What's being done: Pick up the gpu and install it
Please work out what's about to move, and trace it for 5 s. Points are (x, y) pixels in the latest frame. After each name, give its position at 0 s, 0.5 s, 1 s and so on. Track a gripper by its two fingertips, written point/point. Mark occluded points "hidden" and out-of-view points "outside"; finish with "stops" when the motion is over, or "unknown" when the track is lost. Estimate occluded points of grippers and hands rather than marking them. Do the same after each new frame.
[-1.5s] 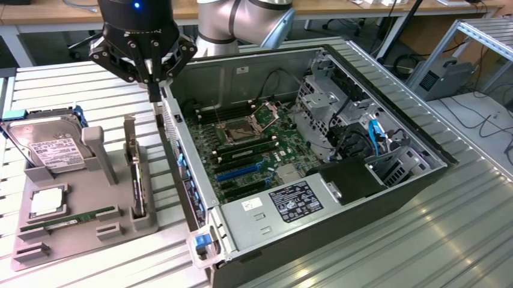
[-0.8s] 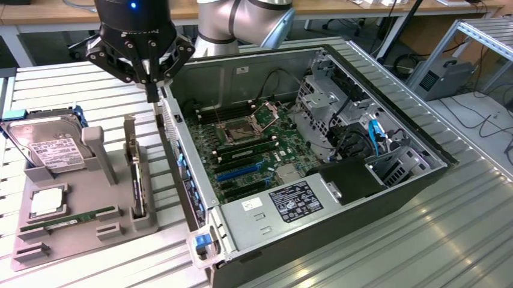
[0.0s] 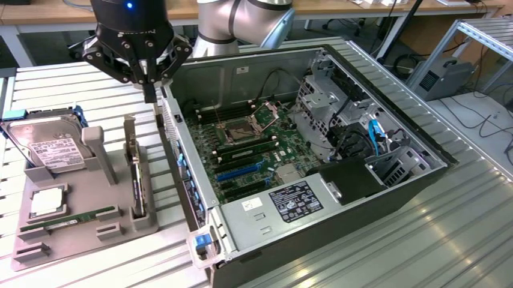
gripper: (151, 99)/(151, 99) (150, 99)/(150, 99) (148, 99)/(148, 99) (147, 99)/(147, 99) (146, 100)/(145, 100) (144, 100)/(144, 100) (142, 100)/(141, 100) (139, 101)/(139, 101) (138, 101)/(137, 101) stops

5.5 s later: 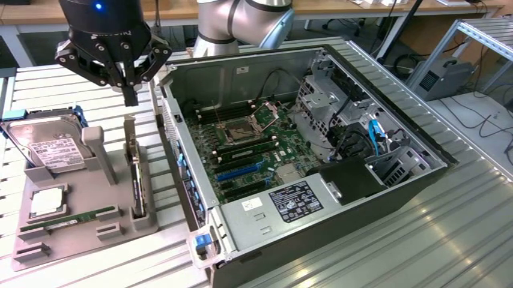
gripper: (132, 102)/(132, 102) (130, 102)/(129, 102) (128, 102)/(127, 103) (126, 103)/(126, 103) (126, 103)/(126, 103) (126, 104)/(126, 104) (127, 107)/(127, 108) (129, 115)/(129, 115) (130, 121)/(130, 121) stops

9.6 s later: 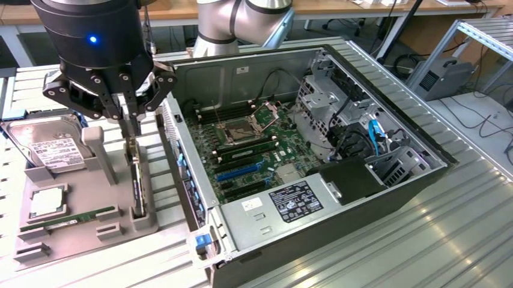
gripper: (133, 131)/(132, 132) (142, 130)/(123, 133) (150, 127)/(114, 133) (150, 128)/(114, 133) (149, 128)/(113, 134) (149, 129)/(112, 135) (148, 130)/(112, 136) stops

